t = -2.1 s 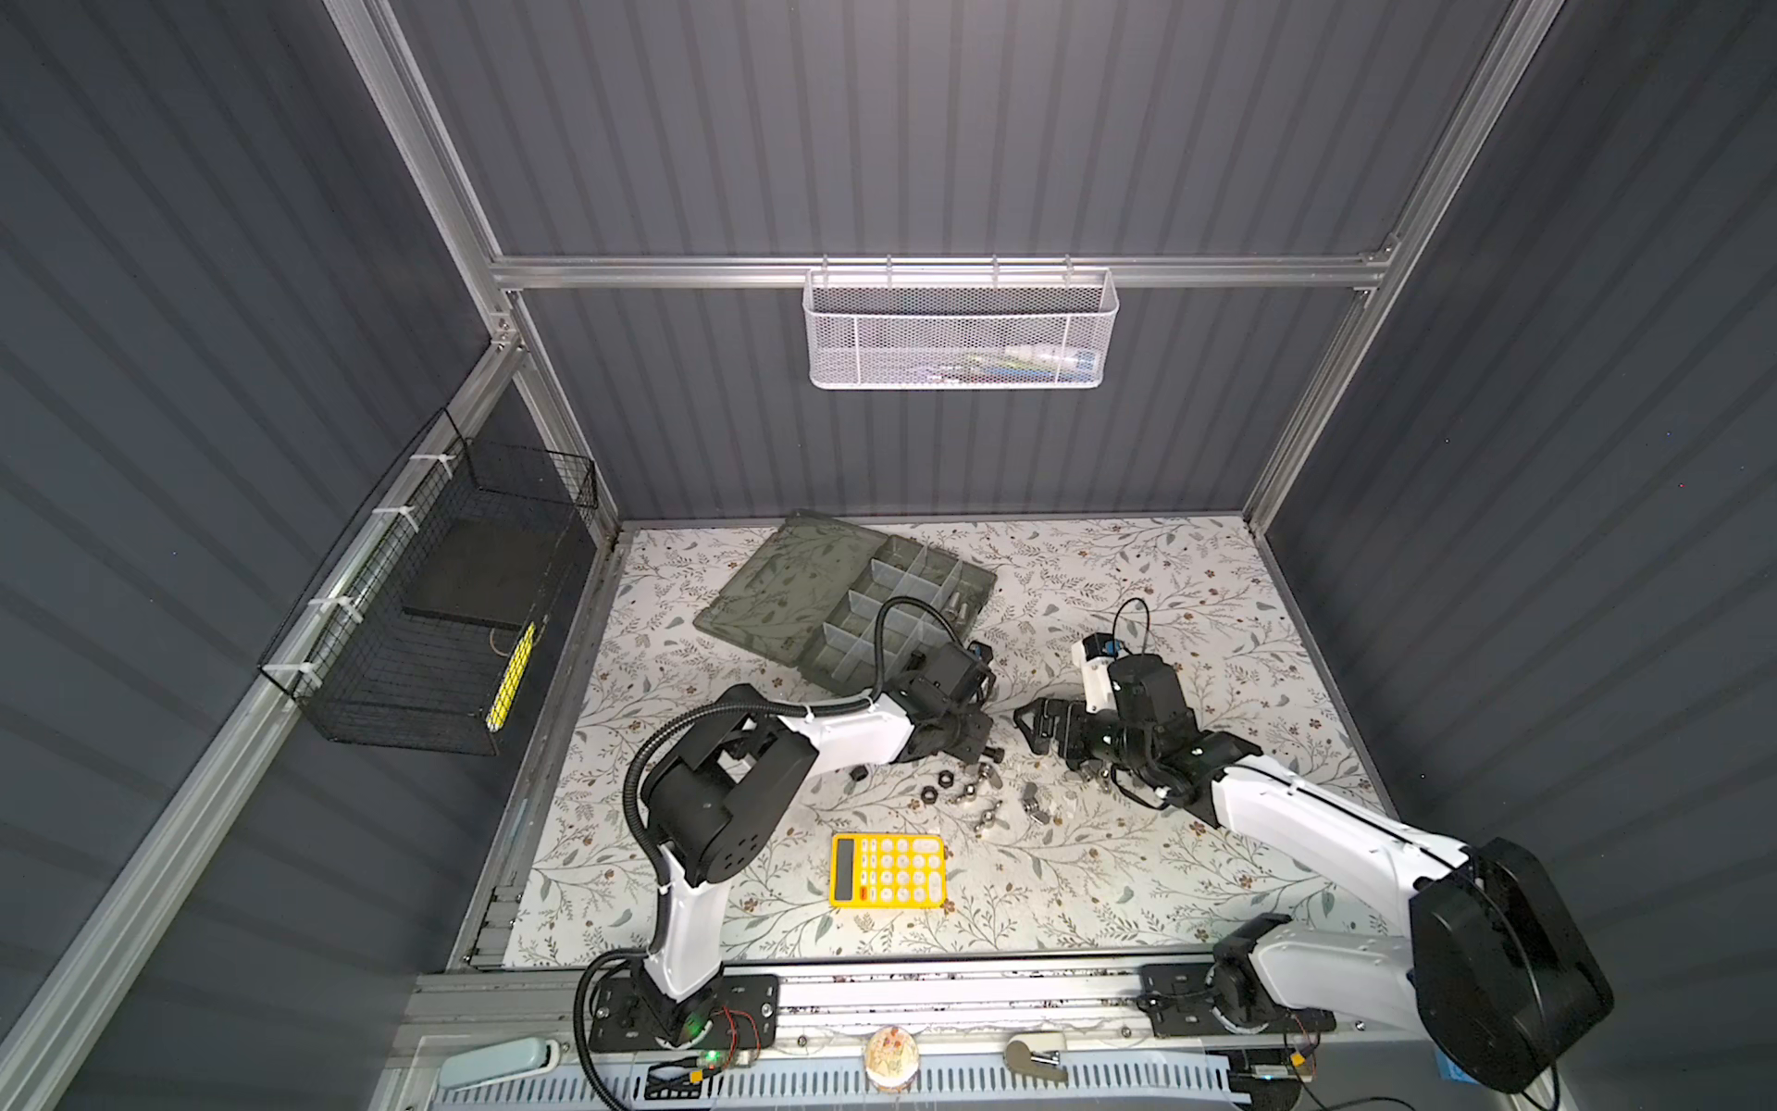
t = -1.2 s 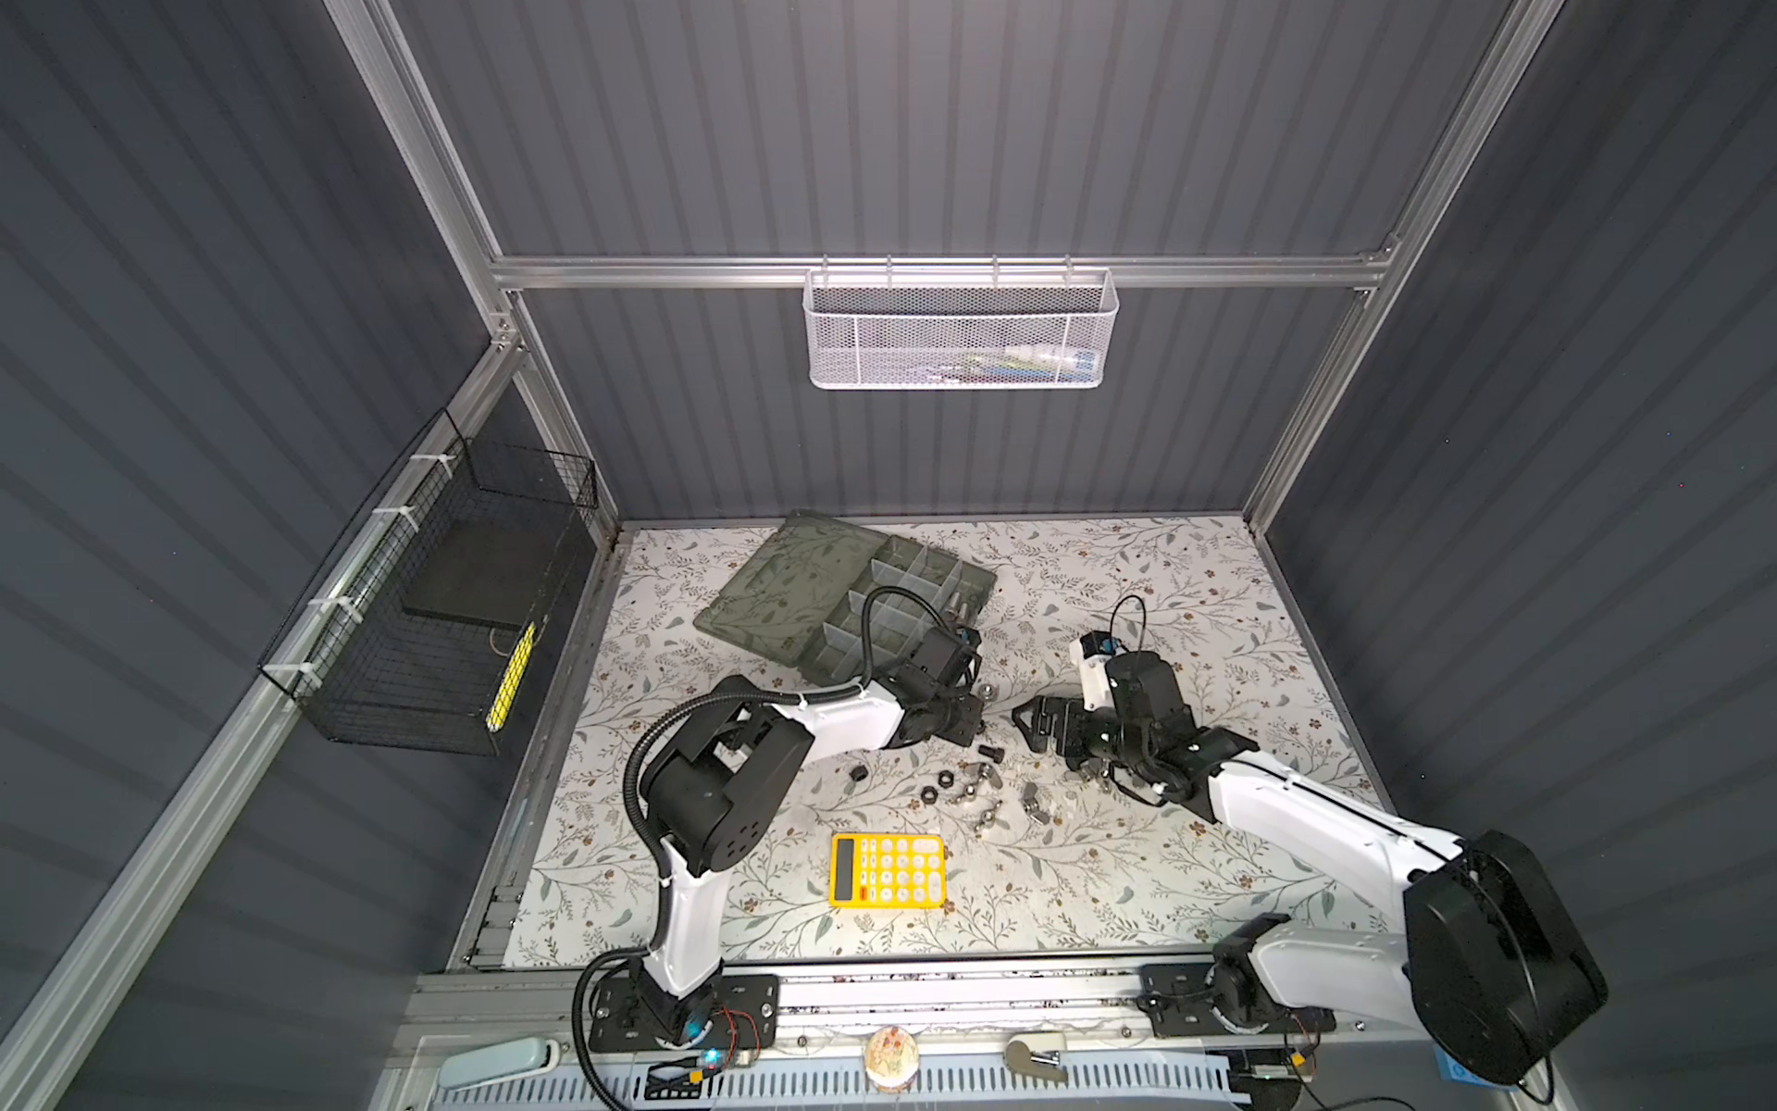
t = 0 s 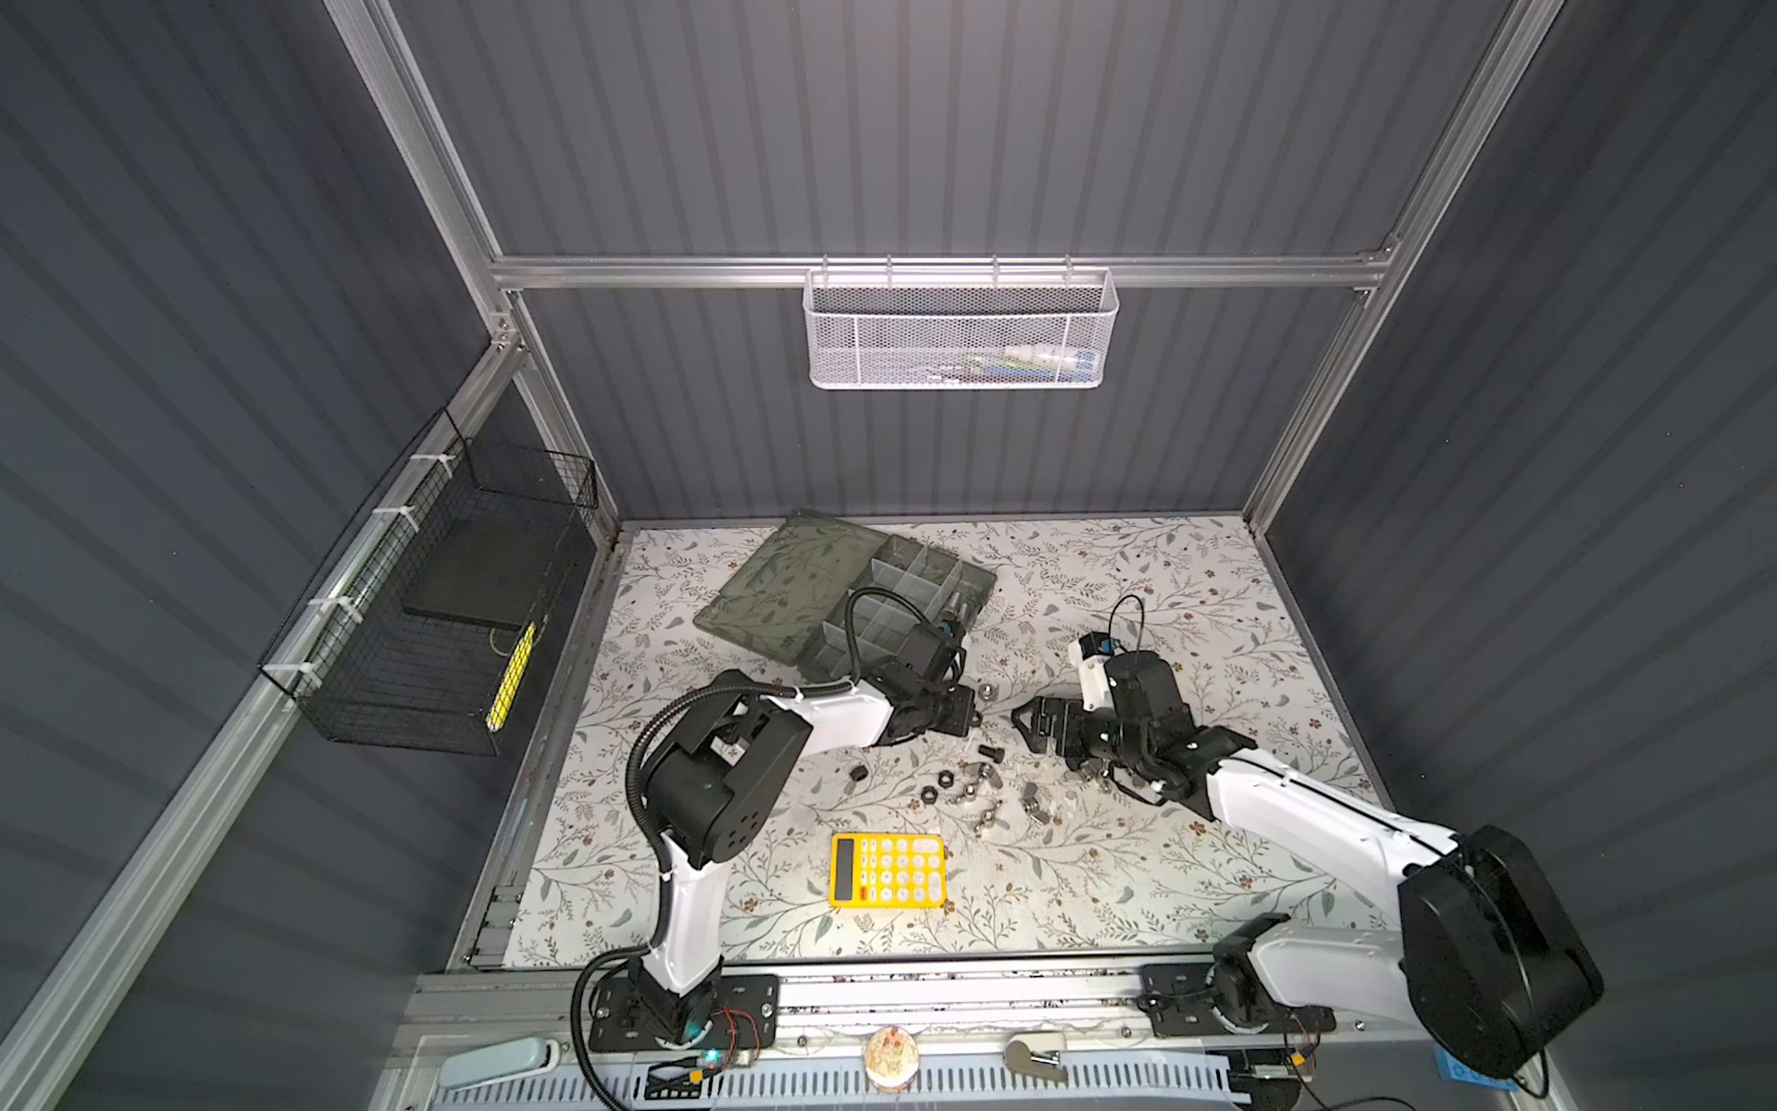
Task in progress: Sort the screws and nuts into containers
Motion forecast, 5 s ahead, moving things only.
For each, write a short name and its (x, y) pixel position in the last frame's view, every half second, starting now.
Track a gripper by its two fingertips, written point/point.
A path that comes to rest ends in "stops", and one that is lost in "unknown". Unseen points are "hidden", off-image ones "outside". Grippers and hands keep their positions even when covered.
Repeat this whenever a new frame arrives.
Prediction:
robot's left gripper: (957, 705)/(971, 708) (946, 702)/(959, 704) (929, 716)/(942, 718) (921, 728)/(935, 730) (909, 723)/(923, 725) (922, 664)/(936, 667) (889, 647)/(903, 647) (891, 662)/(905, 663) (890, 675)/(908, 676) (887, 664)/(919, 665) (878, 663)/(942, 673)
robot's right gripper: (1013, 716)/(1068, 719) (1014, 716)/(1068, 718) (1014, 715)/(1069, 718) (1014, 715)/(1068, 718) (1012, 714)/(1066, 716) (979, 738)/(1032, 713) (968, 739)/(1021, 710) (965, 737)/(1018, 709) (965, 737)/(1018, 709) (968, 735)/(1022, 709) (978, 721)/(1038, 702)

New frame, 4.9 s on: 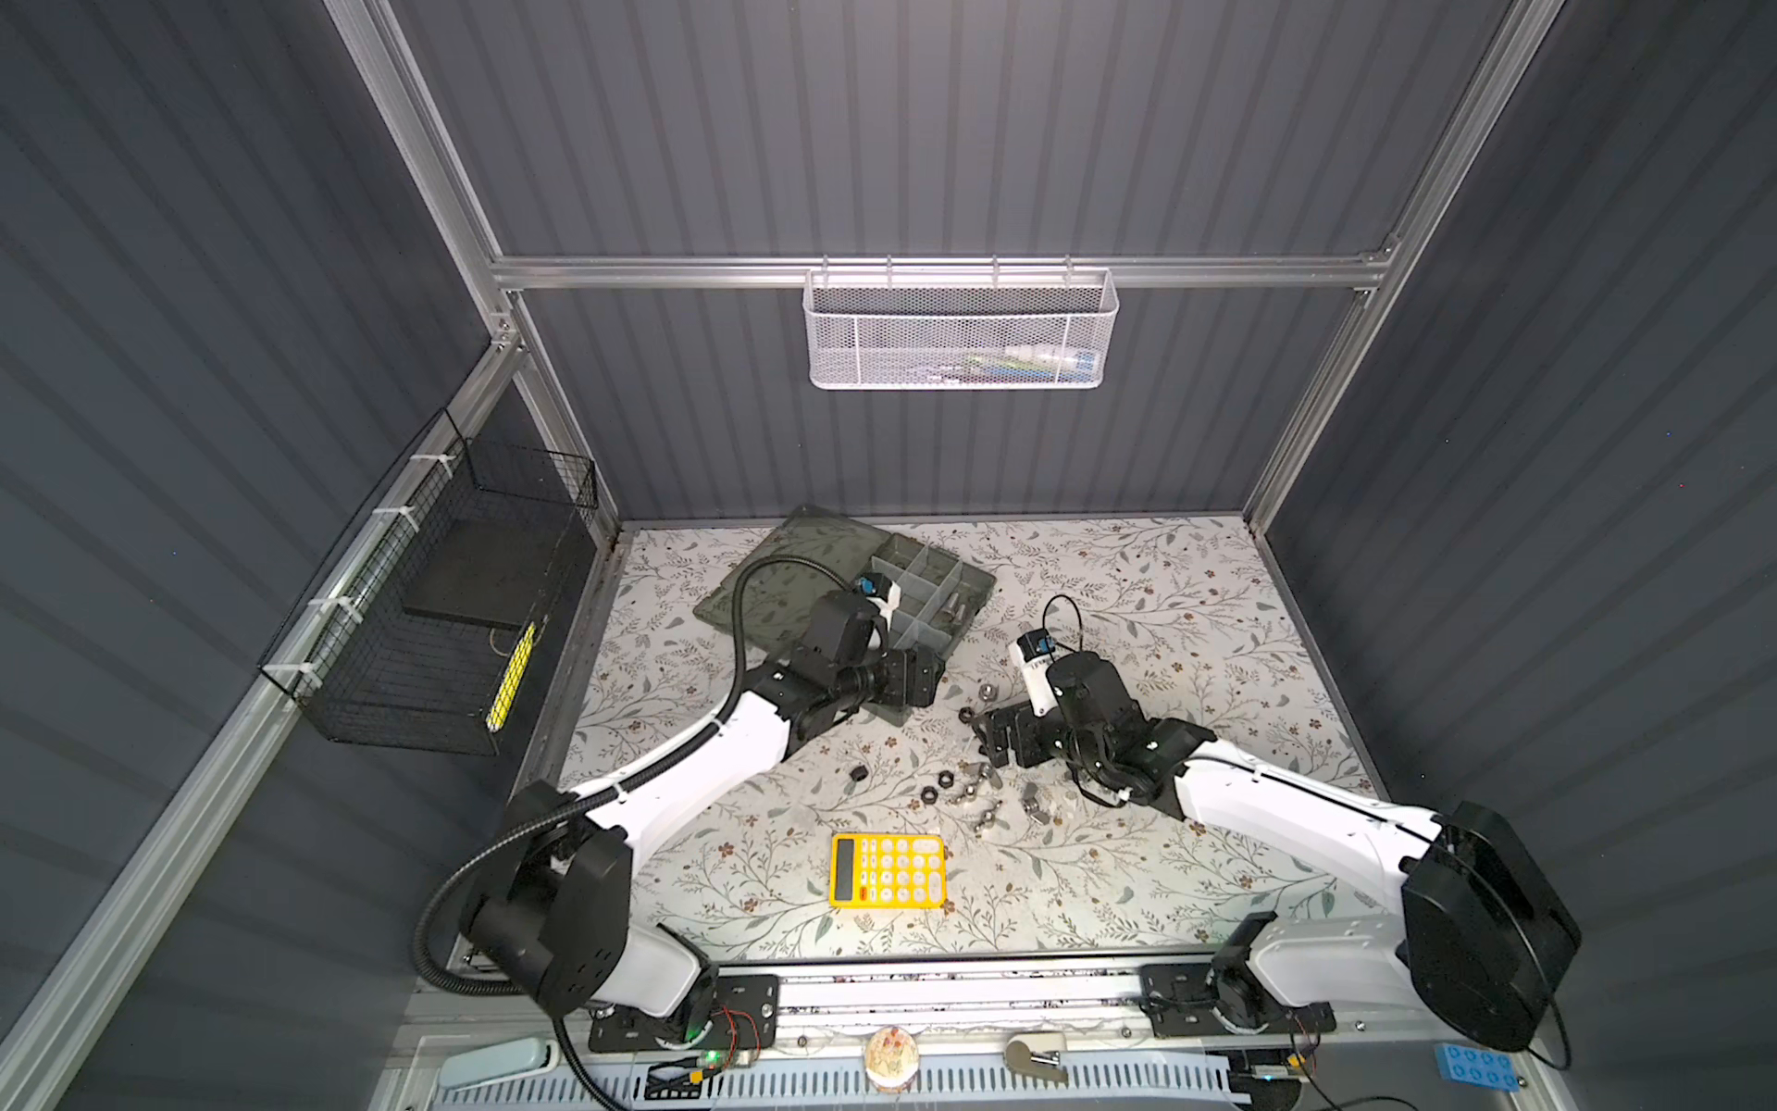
robot's left gripper: (878, 657)/(941, 665) (893, 734)/(951, 754) (936, 766)/(988, 796) stops
robot's right gripper: (974, 723)/(1033, 704) (1019, 728)/(1085, 719) (1036, 747)/(1089, 742) (1040, 751)/(1088, 747) (1045, 756)/(1089, 754) (1046, 758)/(1082, 756) (1034, 765)/(1066, 761) (1028, 764)/(1061, 759) (1035, 763)/(1059, 760) stops

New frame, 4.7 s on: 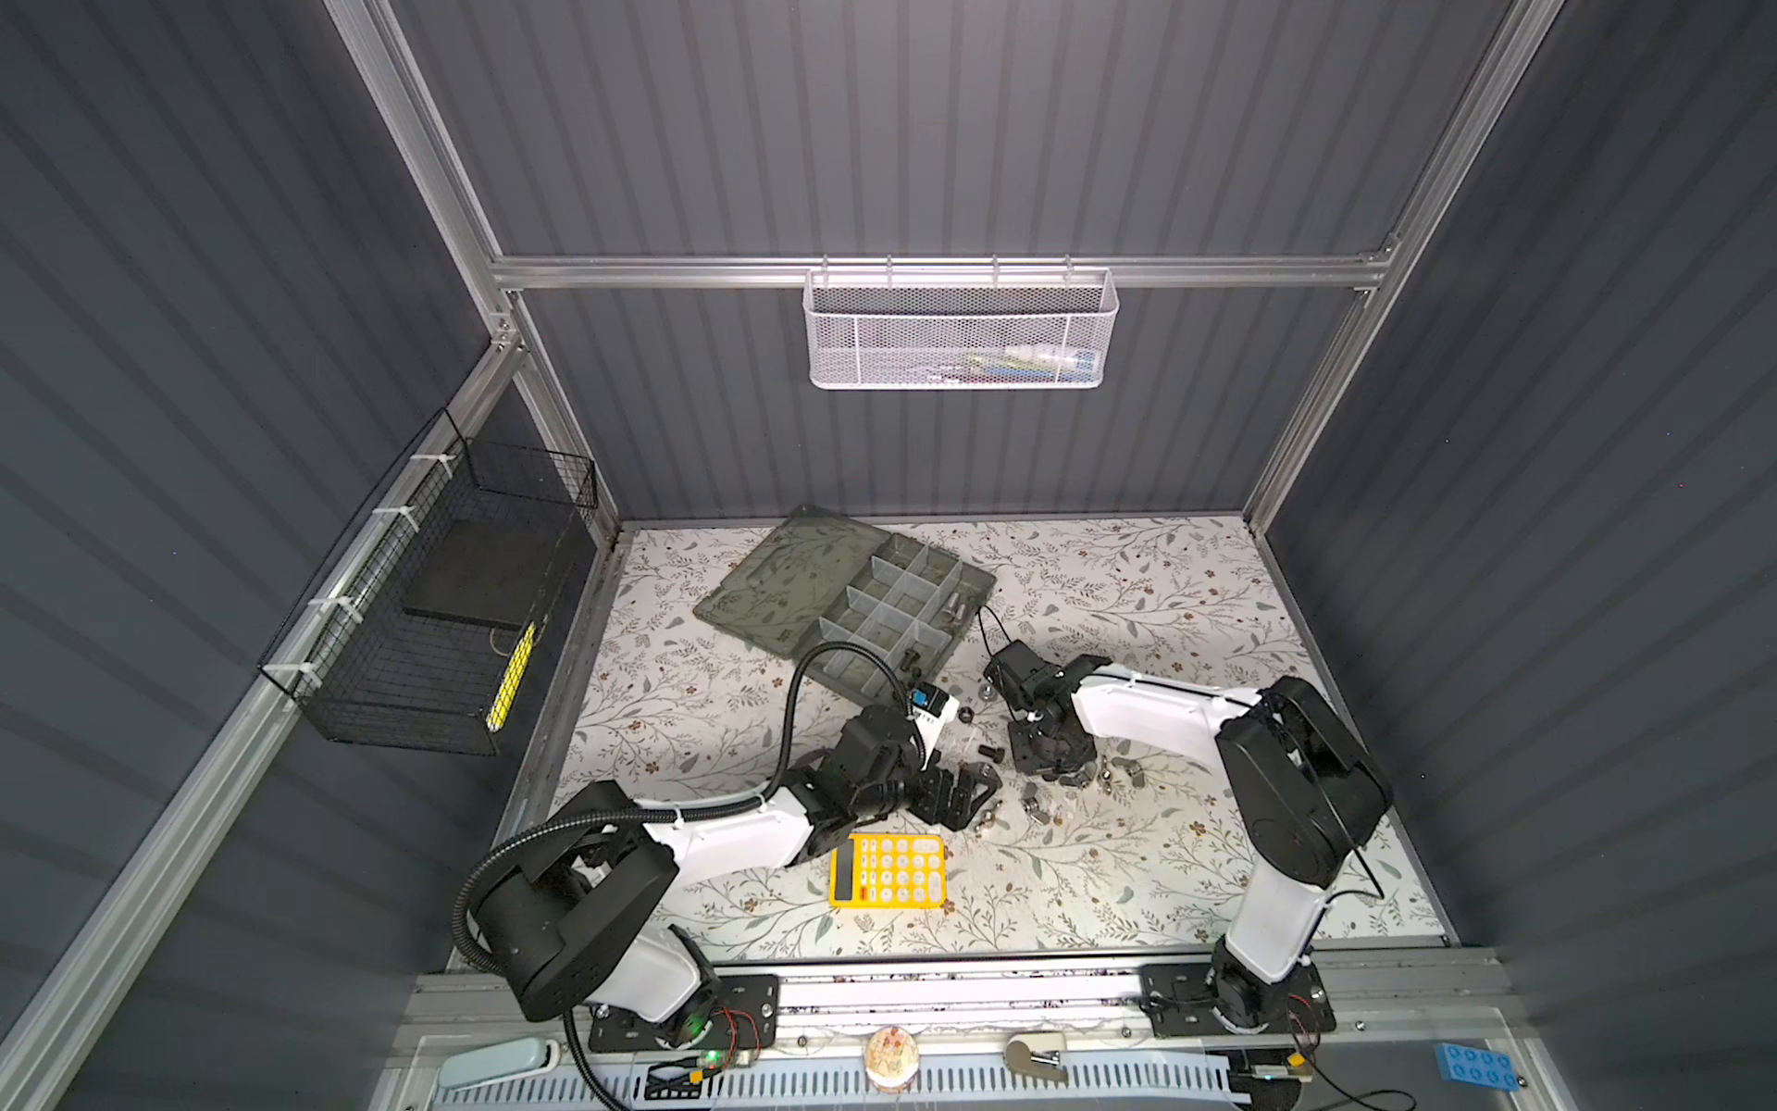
robot's left gripper: (943, 758)/(995, 787) (940, 755)/(994, 785) (912, 731)/(971, 760) (847, 712)/(911, 723) (838, 717)/(902, 725) (839, 724)/(903, 733) (841, 725)/(905, 733) (842, 724)/(906, 733) (843, 722)/(906, 731) (866, 731)/(929, 745) (922, 743)/(983, 762)
robot's right gripper: (1040, 761)/(1053, 759) (1043, 760)/(1052, 758) (1015, 727)/(1024, 726) (945, 647)/(953, 648) (904, 630)/(912, 631) (918, 632)/(925, 634) (919, 642)/(929, 644) (916, 641)/(930, 644) (924, 633)/(948, 638) (970, 677)/(1032, 680) (1039, 707)/(1100, 723)

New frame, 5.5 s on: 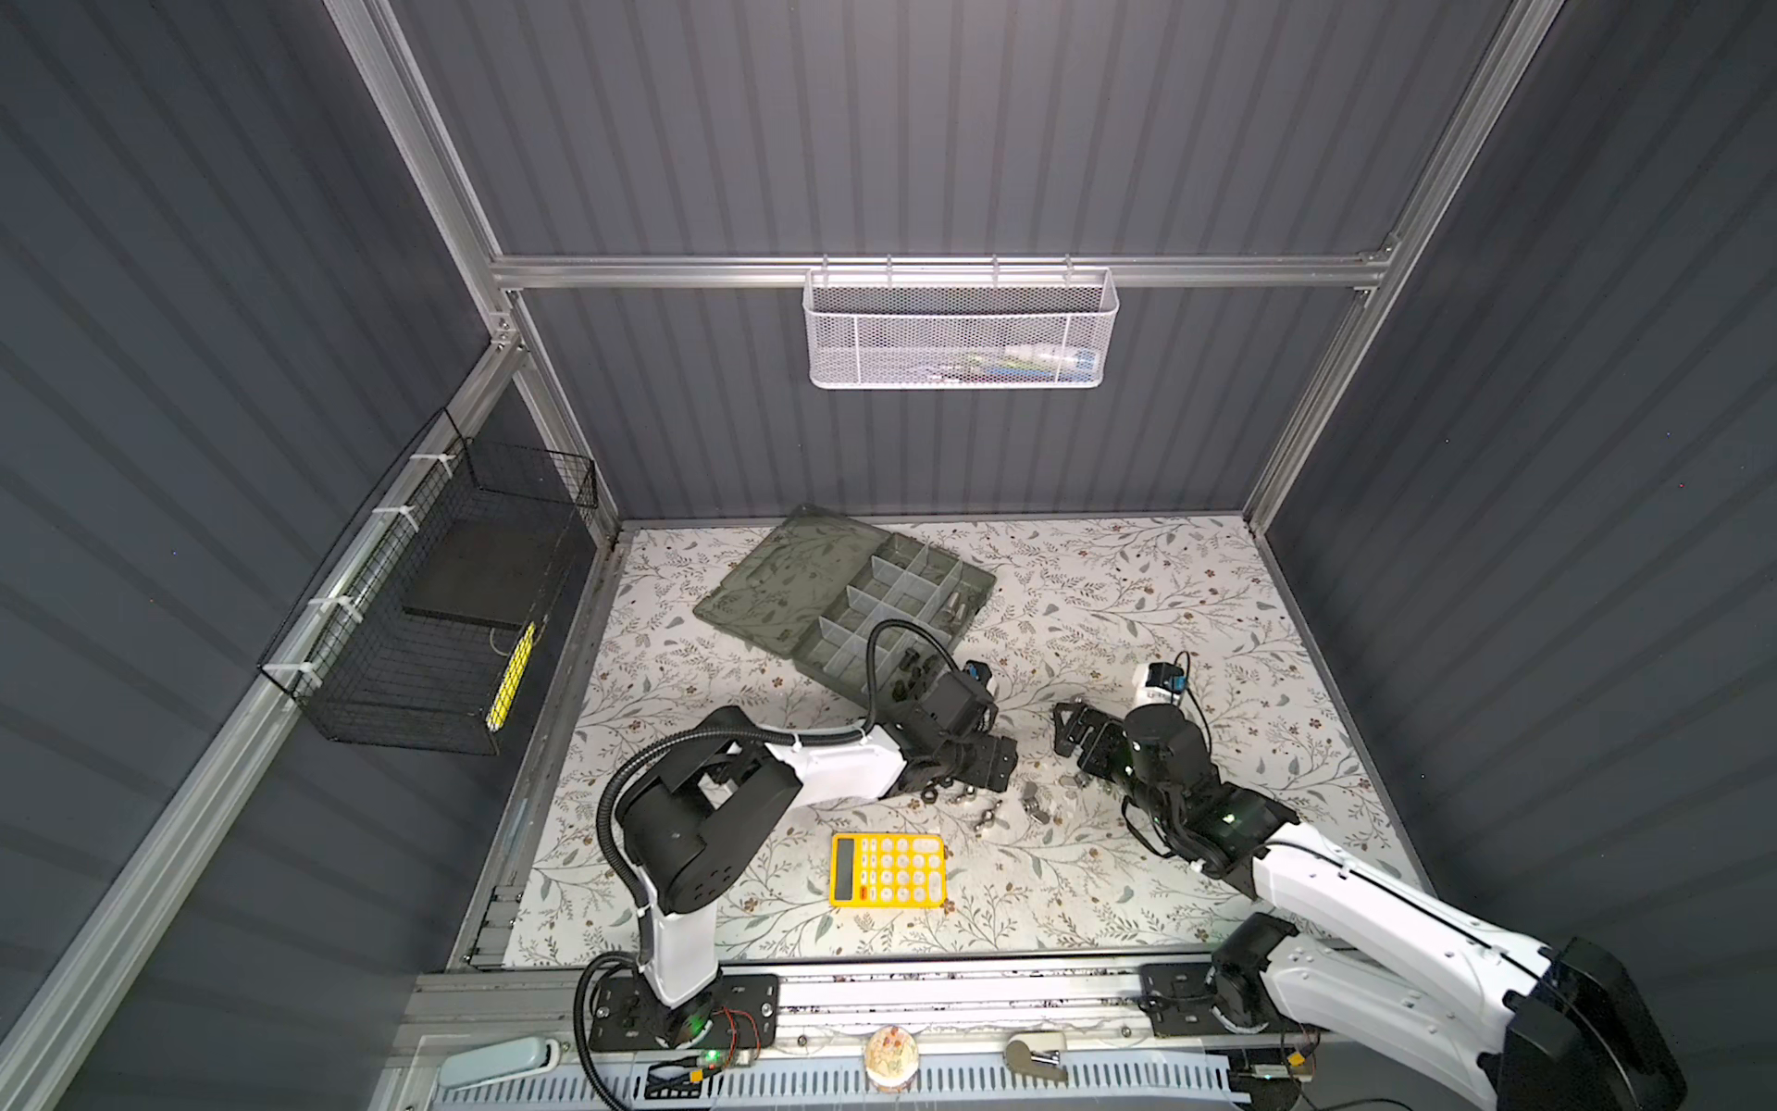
robot's left gripper: (961, 745)/(1016, 762) (981, 746)/(1021, 761) (982, 747)/(1011, 759) (983, 749)/(1005, 758) (977, 754)/(999, 763) (960, 717)/(982, 724) (906, 667)/(928, 670) (873, 669)/(894, 669) stops
robot's right gripper: (1058, 707)/(1116, 730) (1062, 701)/(1116, 727) (1063, 701)/(1115, 727) (1062, 702)/(1114, 728) (1053, 699)/(1104, 722) (1031, 707)/(1081, 720) (968, 703)/(1022, 703) (927, 702)/(981, 693) stops

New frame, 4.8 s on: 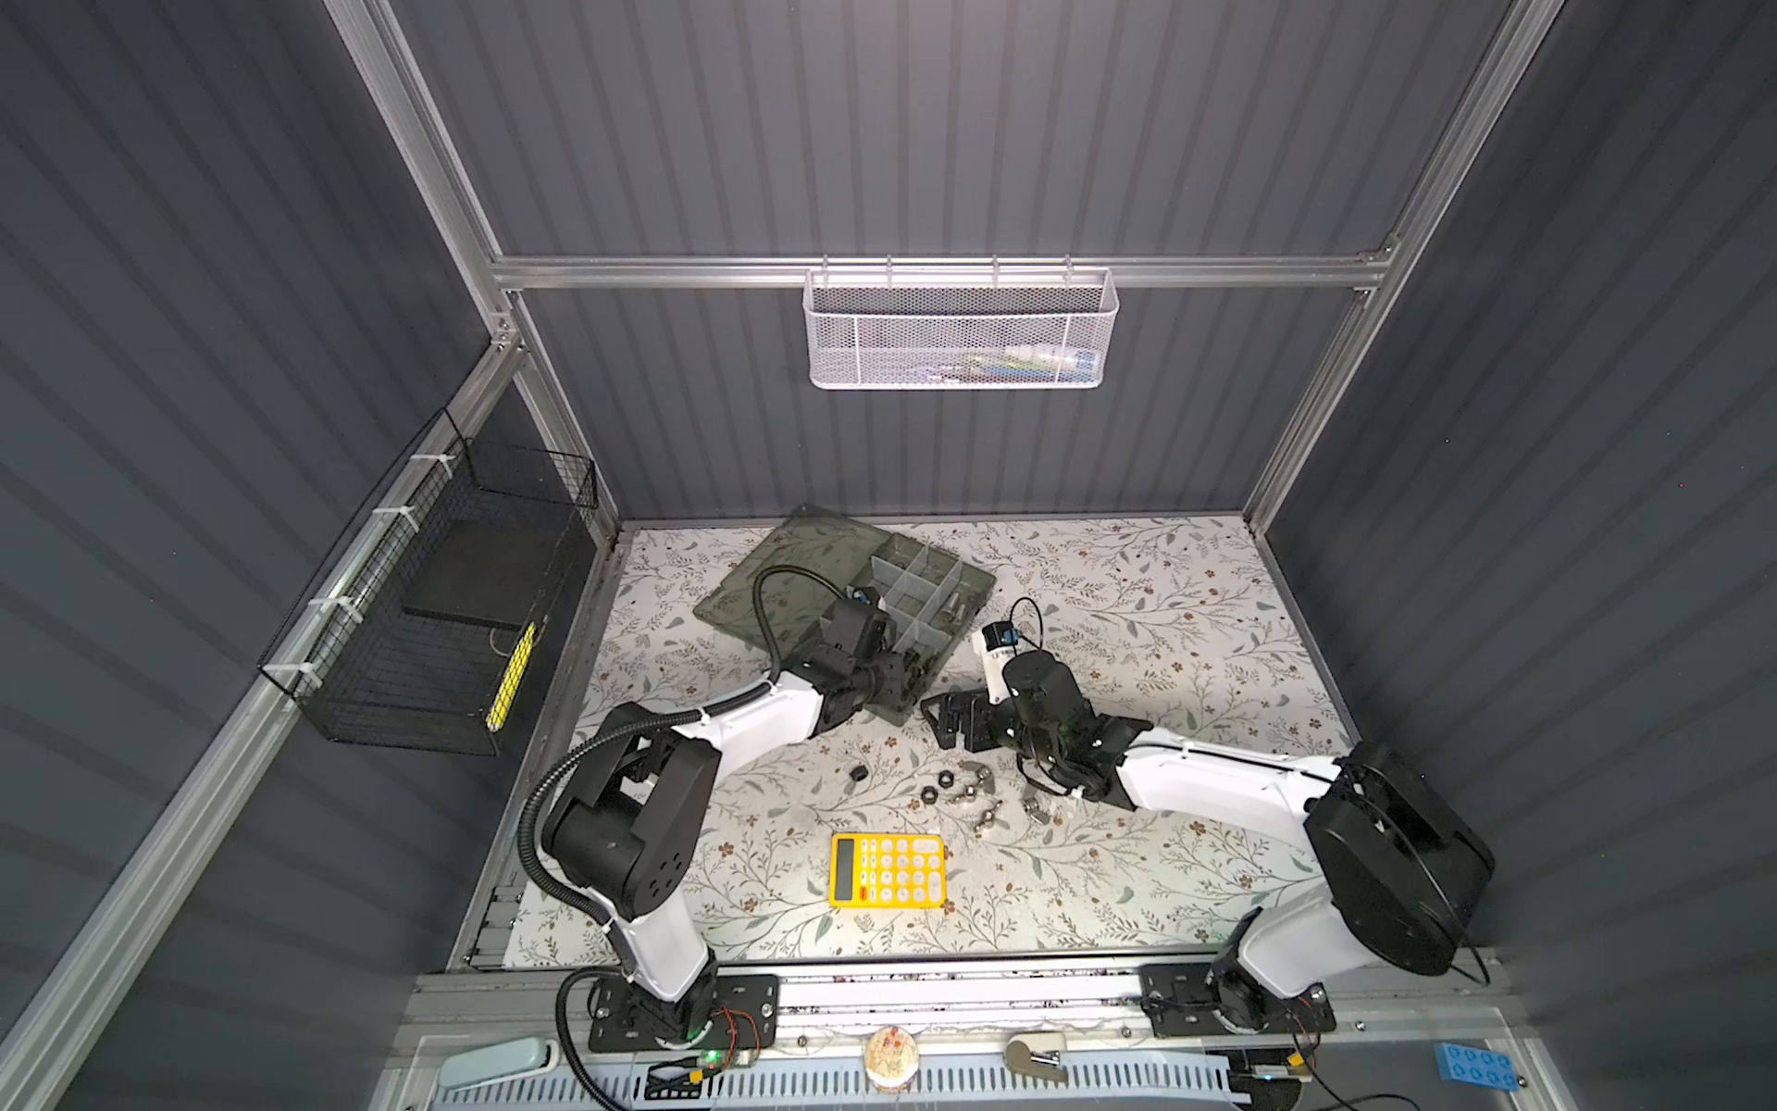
robot's left gripper: (879, 672)/(900, 673) (881, 680)/(903, 682) (886, 677)/(908, 679) (883, 690)/(905, 692) (882, 689)/(908, 691) (879, 686)/(912, 689) (877, 686)/(918, 690) (861, 680)/(924, 685) (847, 712)/(912, 711) (841, 766)/(901, 752) (833, 782)/(892, 761)

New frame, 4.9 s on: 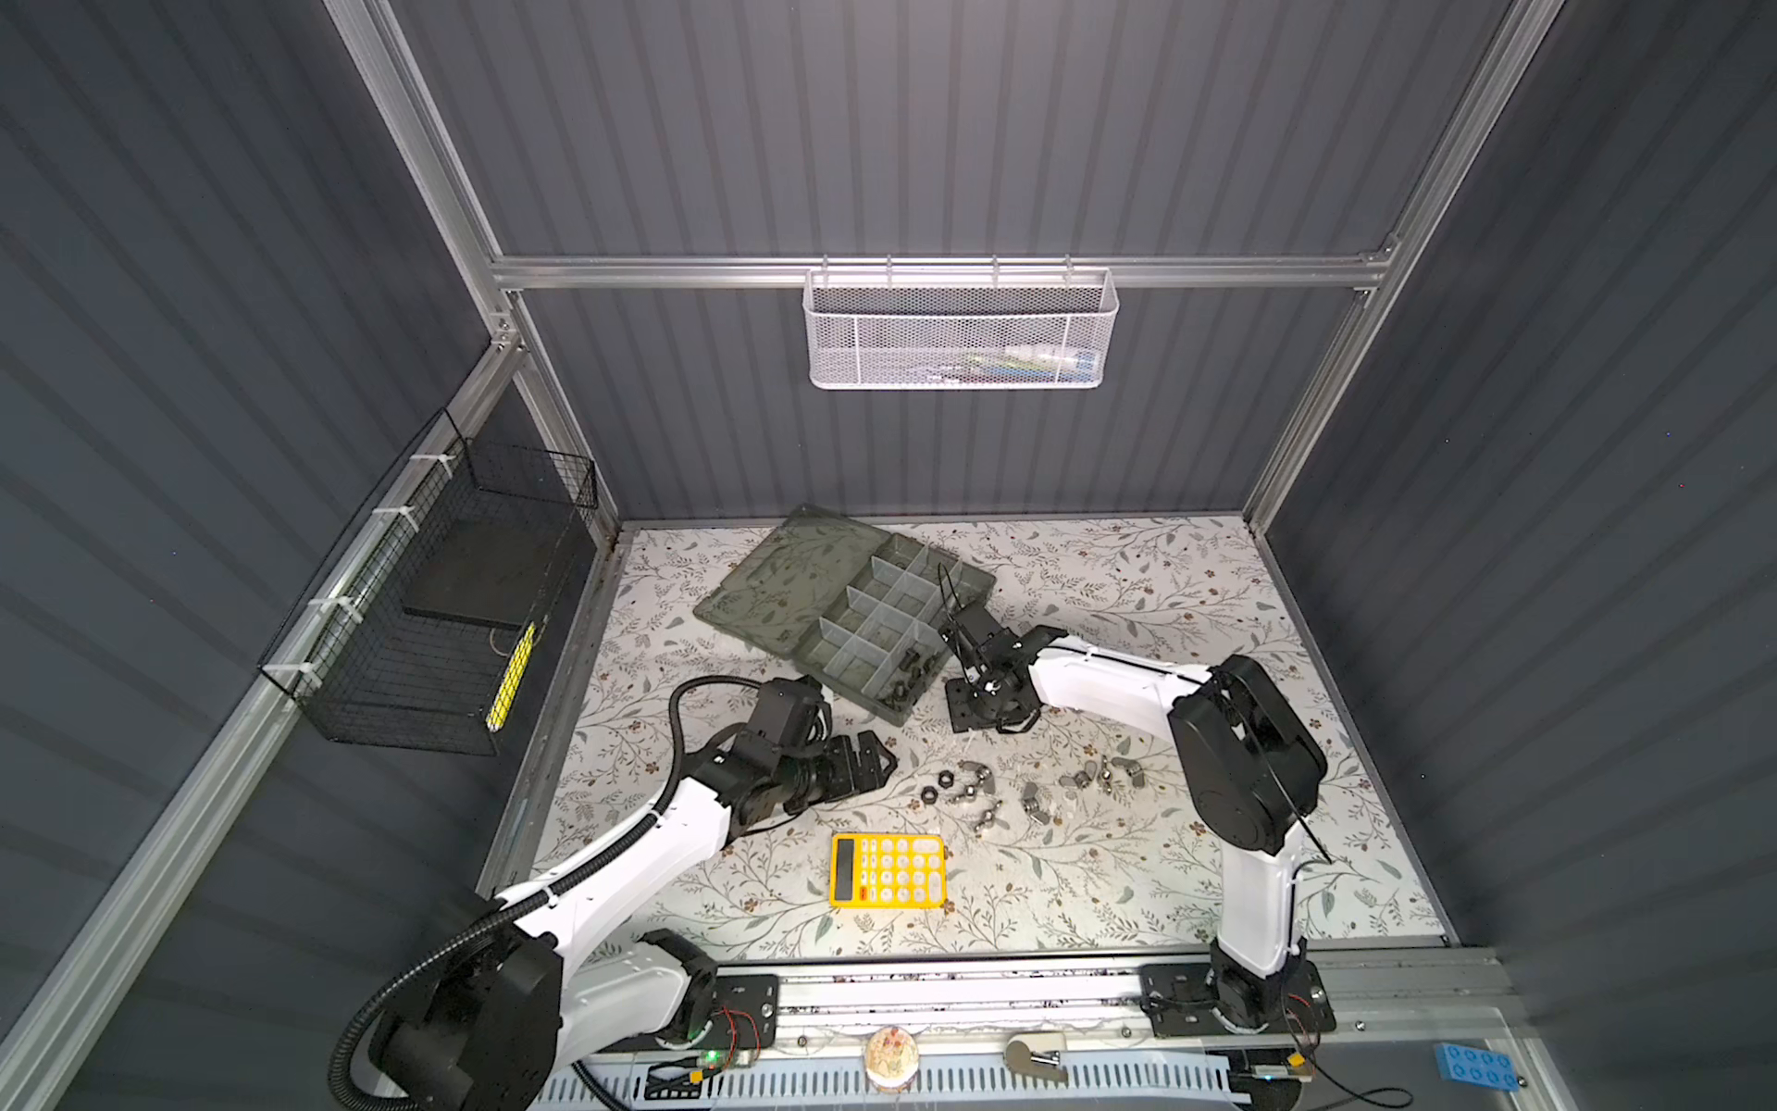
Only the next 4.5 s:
robot's left gripper: (834, 782)/(893, 762) (836, 779)/(893, 755) (842, 767)/(896, 740) (846, 759)/(898, 730) (844, 733)/(891, 701) (811, 717)/(849, 675) (799, 721)/(833, 676) (799, 733)/(834, 688) (789, 747)/(831, 706) (791, 758)/(841, 732)
robot's right gripper: (952, 717)/(985, 713) (954, 720)/(981, 717) (954, 715)/(971, 713) (957, 716)/(970, 715) (949, 673)/(961, 673) (905, 612)/(918, 612) (860, 651)/(872, 652) (844, 673)/(856, 674) (837, 667)/(858, 668) (838, 651)/(875, 652)

